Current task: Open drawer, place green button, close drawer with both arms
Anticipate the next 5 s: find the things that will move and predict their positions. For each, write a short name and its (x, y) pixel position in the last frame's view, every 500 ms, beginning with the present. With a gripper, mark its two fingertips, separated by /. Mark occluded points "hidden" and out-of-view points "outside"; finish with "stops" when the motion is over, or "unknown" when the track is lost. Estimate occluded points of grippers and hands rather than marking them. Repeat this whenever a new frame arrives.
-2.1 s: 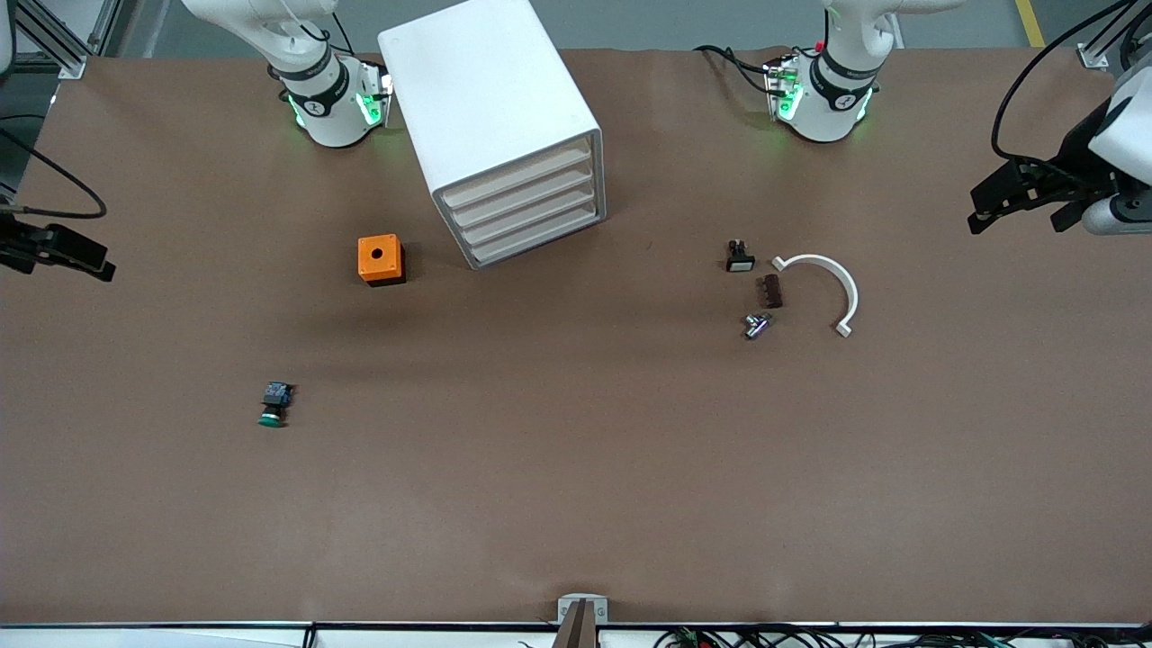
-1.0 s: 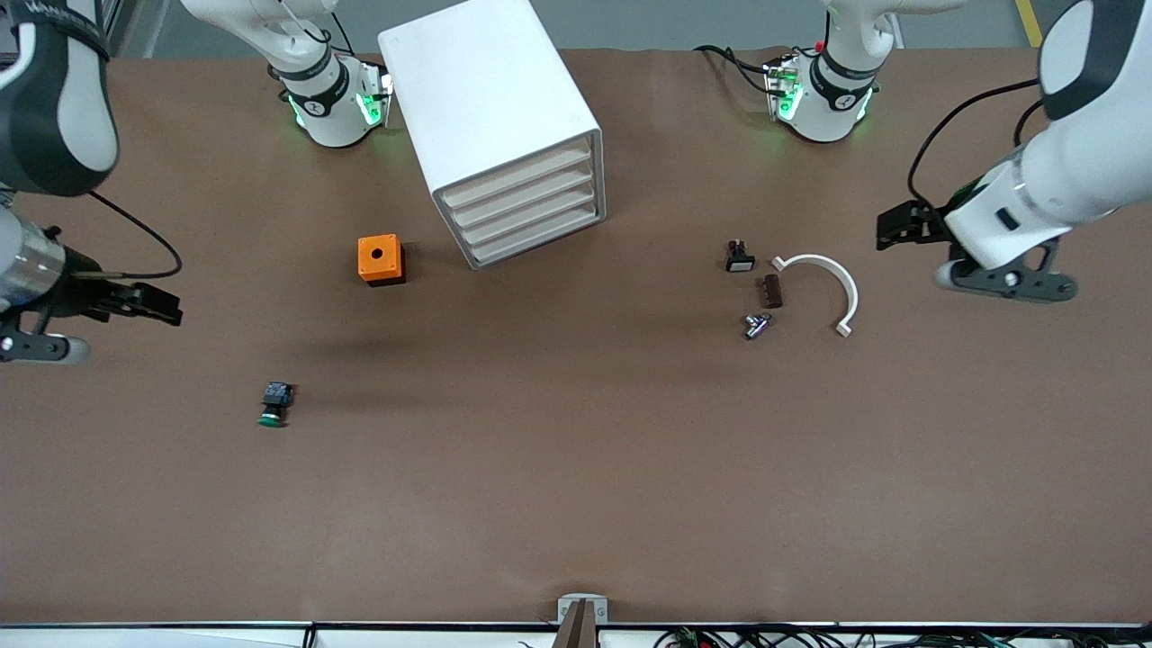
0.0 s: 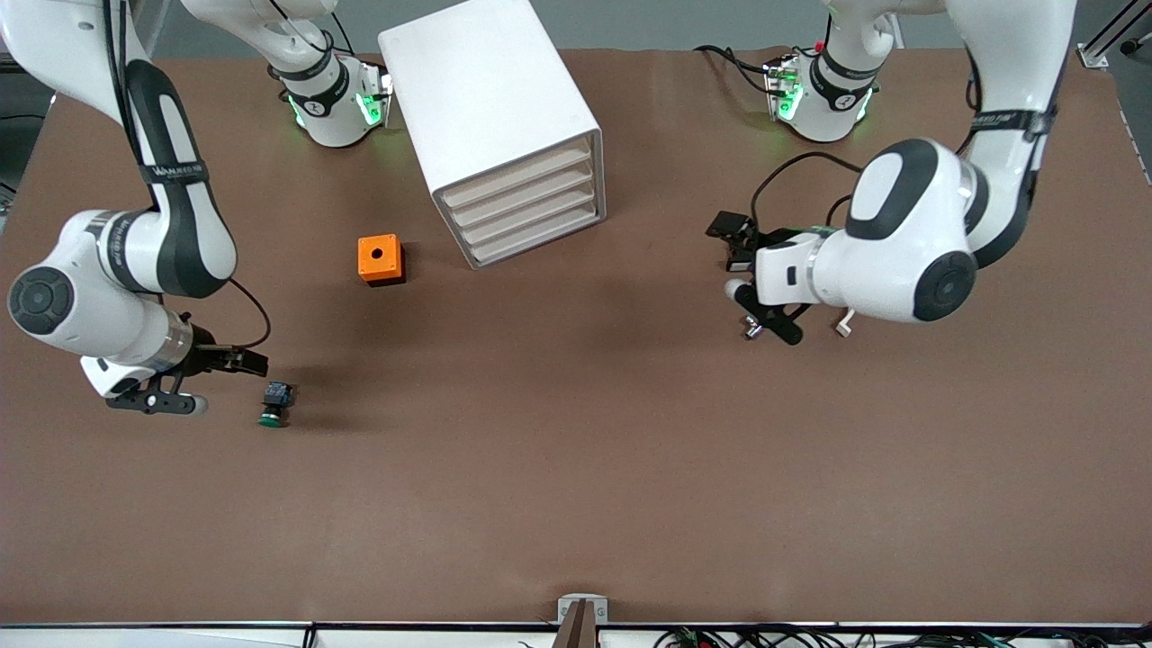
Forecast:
green push button: (275, 403) (275, 403) (275, 403) (275, 403) (274, 404) (270, 407) (266, 405) (269, 395) (293, 375) (343, 344) (419, 301)
white drawer: (508, 182) (508, 182) (508, 182) (508, 182) (508, 182) (508, 182) (508, 182) (509, 184) (514, 195) (524, 217) (538, 247)
robot's left gripper: (709, 231)/(748, 263) (634, 232)/(663, 262) (606, 219)/(624, 248) (578, 213)/(589, 241) (555, 201)/(565, 228) (539, 198)/(546, 221) (527, 202)/(532, 217) (523, 209)/(525, 214) (527, 222)/(528, 224) (544, 262)/(545, 265) (559, 289)/(562, 293)
robot's right gripper: (211, 367)/(261, 371) (239, 384)/(285, 390) (248, 386)/(293, 392) (260, 386)/(293, 391) (267, 389)/(286, 392) (265, 391)/(285, 394) (259, 388)/(279, 391) (263, 374)/(284, 377) (291, 353)/(312, 361) (335, 320)/(356, 332) (427, 273)/(443, 290)

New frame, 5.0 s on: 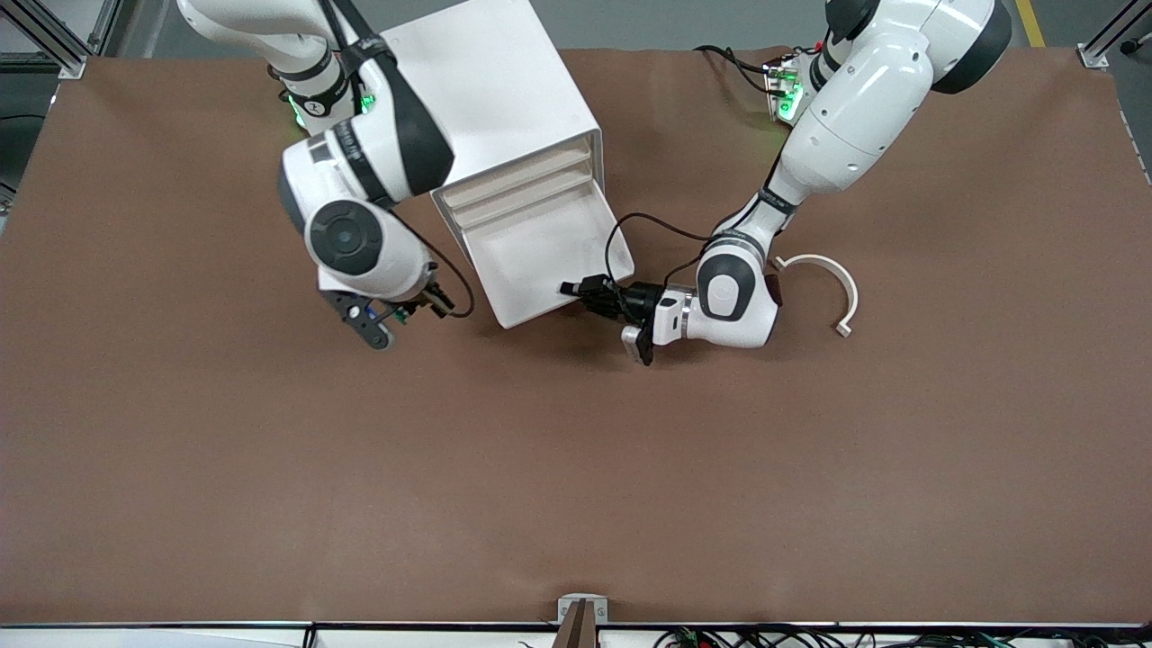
green push button: (414, 304) (474, 272) (516, 260) (533, 256) (538, 260) (542, 265) (544, 265) (544, 265) (544, 265) (544, 265) (536, 248)
robot's left gripper: (560, 289)/(562, 292) (556, 286)/(571, 297) (578, 312)/(609, 318) (638, 343)/(683, 354) (664, 369)/(714, 362) (664, 382)/(712, 366) (658, 382)/(705, 365) (637, 375)/(682, 356) (602, 355)/(646, 339) (571, 327)/(616, 314) (551, 299)/(594, 286)
robot's right gripper: (420, 277)/(437, 294) (483, 246)/(497, 265) (531, 237)/(542, 256) (545, 237)/(554, 256) (546, 245)/(555, 263) (552, 248)/(561, 266) (552, 241)/(568, 272) (518, 202)/(547, 251) (351, 187)/(404, 227) (161, 201)/(227, 219) (64, 219)/(133, 226)

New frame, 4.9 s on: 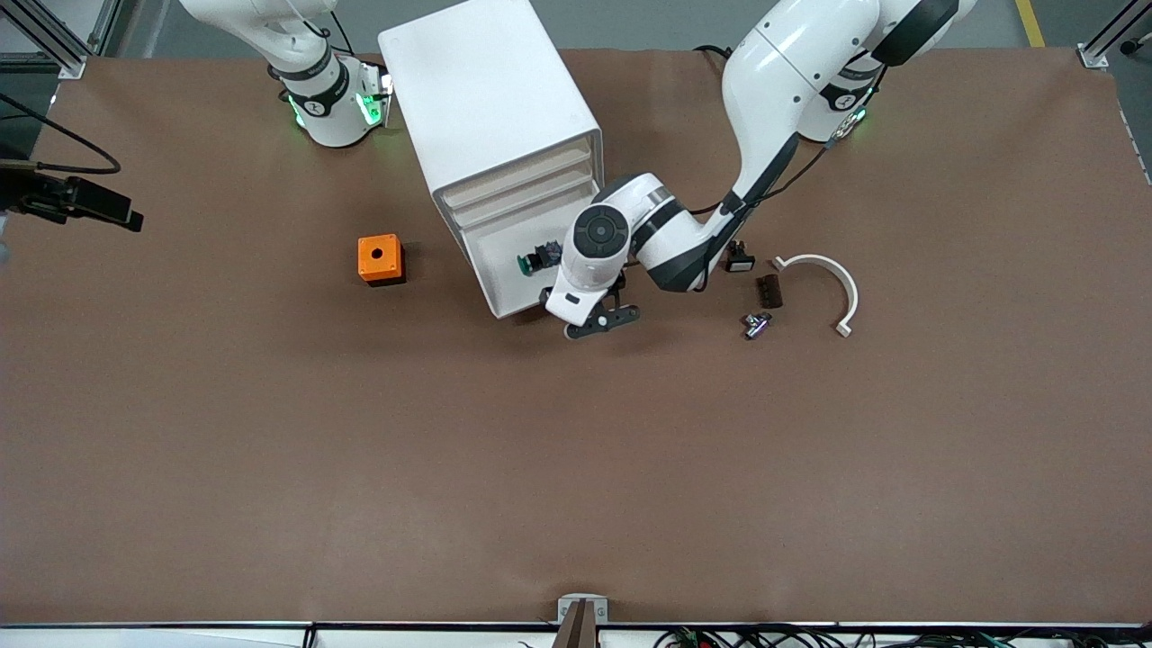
green push button: (540, 257) (522, 218) hidden hidden hidden hidden hidden hidden hidden hidden hidden
white drawer: (535, 239) (516, 200) (508, 182) stops
robot's left gripper: (555, 306)/(599, 292) (529, 268)/(571, 254) (510, 240)/(552, 225) (512, 253)/(554, 237) (565, 327)/(610, 310) (657, 367)/(709, 359) (806, 364)/(866, 368) (915, 318)/(986, 322) (936, 268)/(1011, 270) (956, 258)/(1032, 255) (950, 257)/(1026, 253)
robot's right gripper: (69, 217)/(138, 224) (41, 230)/(112, 238) (23, 236)/(96, 241) (11, 234)/(87, 239) (12, 235)/(88, 239) (13, 235)/(90, 239) (13, 235)/(90, 239) (14, 235)/(91, 239) (11, 235)/(88, 239) stops

